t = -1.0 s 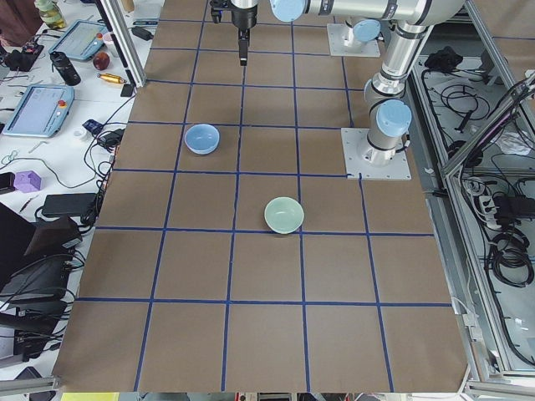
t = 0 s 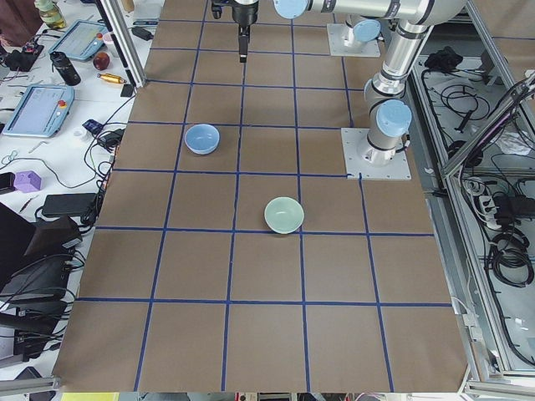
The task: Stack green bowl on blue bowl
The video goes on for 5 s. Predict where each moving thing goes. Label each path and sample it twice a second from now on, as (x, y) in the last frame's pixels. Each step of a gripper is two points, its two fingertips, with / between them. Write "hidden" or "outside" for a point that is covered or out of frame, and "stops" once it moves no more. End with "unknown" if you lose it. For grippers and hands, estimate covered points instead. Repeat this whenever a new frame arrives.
green bowl: (283, 215) (283, 215) (283, 215) (283, 215) (283, 215) (283, 215) (283, 215) (277, 210) (264, 199) (250, 189) (220, 148)
robot's left gripper: (243, 63)/(244, 46) (241, 76)/(243, 59) (247, 130)/(247, 109) (264, 182)/(265, 159) (277, 223)/(279, 199) (281, 235)/(283, 213) (281, 235)/(282, 220) (281, 231)/(281, 227) (278, 229)/(278, 228) (250, 208)/(251, 207) (214, 161)/(214, 160)

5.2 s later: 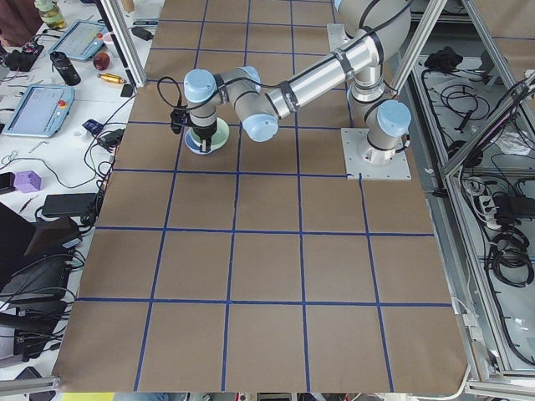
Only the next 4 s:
robot's left gripper: (207, 148)/(207, 147) (198, 137)/(198, 137) (198, 145)/(198, 144) (199, 146)/(199, 146) (199, 149)/(199, 146) (196, 146)/(197, 132) (204, 107)/(206, 90) (228, 71)/(228, 54) (240, 63)/(241, 46)

